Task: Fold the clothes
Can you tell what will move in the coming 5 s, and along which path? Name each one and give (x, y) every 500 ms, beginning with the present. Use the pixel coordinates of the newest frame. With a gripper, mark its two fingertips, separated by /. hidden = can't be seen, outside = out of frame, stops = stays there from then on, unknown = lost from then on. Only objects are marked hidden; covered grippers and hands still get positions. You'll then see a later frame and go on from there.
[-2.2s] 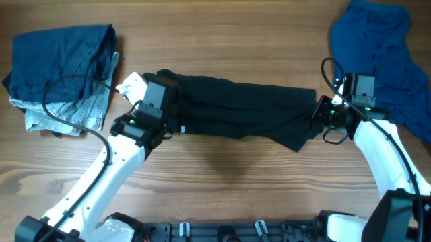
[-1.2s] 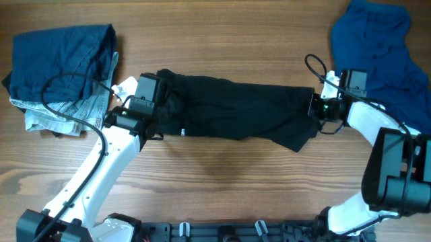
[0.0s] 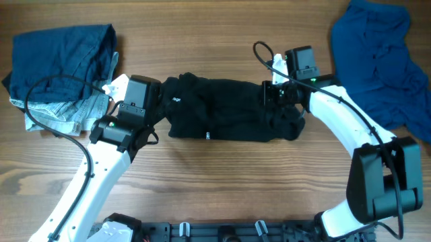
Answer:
black shirt with white logo: (228, 110) (227, 110) (227, 110) (226, 110) (225, 110) stops
robot's right gripper: (257, 97)/(258, 97) (250, 100)/(271, 100) (278, 110)/(289, 108) (284, 114)/(284, 114) (241, 92)/(242, 92) (265, 109)/(275, 108) (263, 112)/(273, 111) (268, 115)/(269, 115) (239, 99)/(240, 99) (231, 98)/(262, 95) (235, 106)/(266, 103)

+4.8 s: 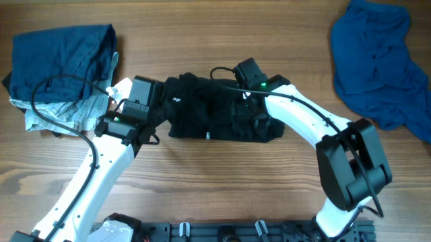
black shirt with white logo: (220, 110) (223, 109) (224, 109) (198, 106) (214, 107) (220, 104) stops
robot's left gripper: (133, 123)/(161, 104) (145, 99)/(175, 90) (150, 98)/(172, 97) (139, 87)/(139, 87) (224, 83)/(224, 83) (252, 86)/(259, 90) (241, 74)/(267, 84) (238, 109)/(267, 118) (226, 80)/(260, 91) (126, 87)/(157, 70) (128, 92)/(158, 75)
robot's right gripper: (235, 115)/(260, 112) (266, 67)/(302, 68) (272, 75)/(309, 75) (273, 75)/(310, 75) (278, 73)/(315, 75) (328, 58)/(365, 71) (328, 53)/(364, 66) (326, 55)/(362, 69) (326, 52)/(361, 65) (240, 88)/(263, 78) (211, 109)/(226, 89)

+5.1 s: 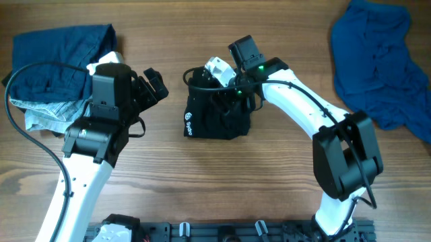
black shirt with white logo: (218, 105) (218, 105) (218, 105) (223, 111) (229, 116) (234, 121) (236, 123) (239, 126) stops
robot's right gripper: (209, 106)/(223, 87) (221, 108)/(221, 108) (215, 108)/(229, 93) (218, 109)/(228, 98) (228, 110)/(228, 110) (253, 121)/(265, 117) (241, 101)/(273, 99) (245, 131)/(272, 132) (247, 111)/(270, 110) (254, 91)/(283, 93) (259, 118)/(280, 129)

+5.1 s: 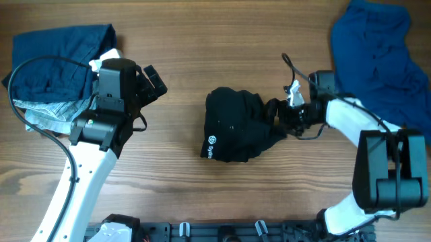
black shirt with white logo: (240, 126) (233, 125) (257, 85) (290, 50) (325, 36) (262, 39) (214, 52) (200, 71) stops
robot's left gripper: (124, 90)/(155, 73) (124, 90)/(155, 73) (124, 89)/(155, 72) (124, 89)/(155, 72) (124, 90)/(155, 73) (120, 89)/(151, 72) (110, 93)/(141, 73) (110, 94)/(141, 75) (152, 92)/(185, 88) (201, 80)/(222, 102) (198, 78)/(212, 93)
robot's right gripper: (256, 118)/(275, 128) (252, 129)/(253, 130) (270, 88)/(271, 88) (295, 43)/(296, 43) (335, 27)/(335, 27) (284, 25)/(284, 26) (208, 43)/(209, 43) (199, 65)/(215, 87) (276, 30)/(303, 48) (307, 40)/(332, 56) (306, 41)/(332, 58)

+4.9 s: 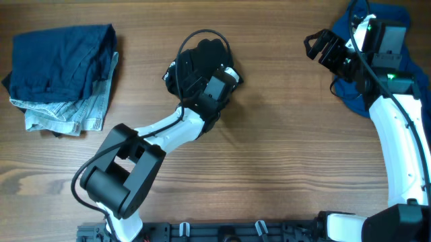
black shirt with white logo: (201, 73) (197, 70) (149, 36) (68, 31) (46, 45) (51, 51) (52, 51) (54, 52) (55, 54) stops
robot's left gripper: (196, 73)/(215, 93) (201, 81)/(202, 82) (143, 36)/(144, 37) (48, 21)/(48, 22) (40, 50)/(51, 57) (23, 73)/(63, 79) (37, 75)/(70, 60) (28, 37)/(64, 31) (47, 56)/(77, 46) (15, 50)/(54, 34) (34, 95)/(72, 76)
robot's right gripper: (306, 41)/(332, 58) (306, 41)/(331, 58) (306, 42)/(331, 59) (303, 50)/(328, 68) (301, 52)/(326, 69) (302, 51)/(327, 69) (302, 53)/(327, 70) (301, 57)/(328, 71) (301, 59)/(327, 73) (312, 28)/(346, 33) (366, 81)/(419, 88)

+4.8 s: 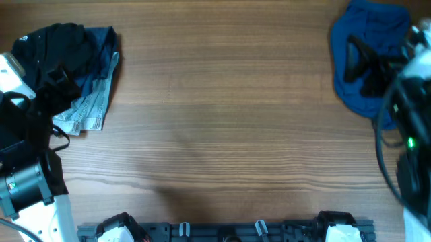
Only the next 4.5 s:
robot's left gripper: (22, 82)/(62, 63) (40, 97)/(76, 78) (44, 98)/(78, 78) (44, 98)/(78, 78) (44, 98)/(78, 78) (44, 98)/(78, 78) (44, 98)/(78, 78) (77, 107)/(115, 97) (111, 119)/(144, 118) (112, 125)/(145, 125)
robot's right gripper: (351, 38)/(400, 40) (348, 123)/(395, 131) (354, 101)/(404, 107) (316, 110)/(352, 109) (310, 122)/(342, 124) stops

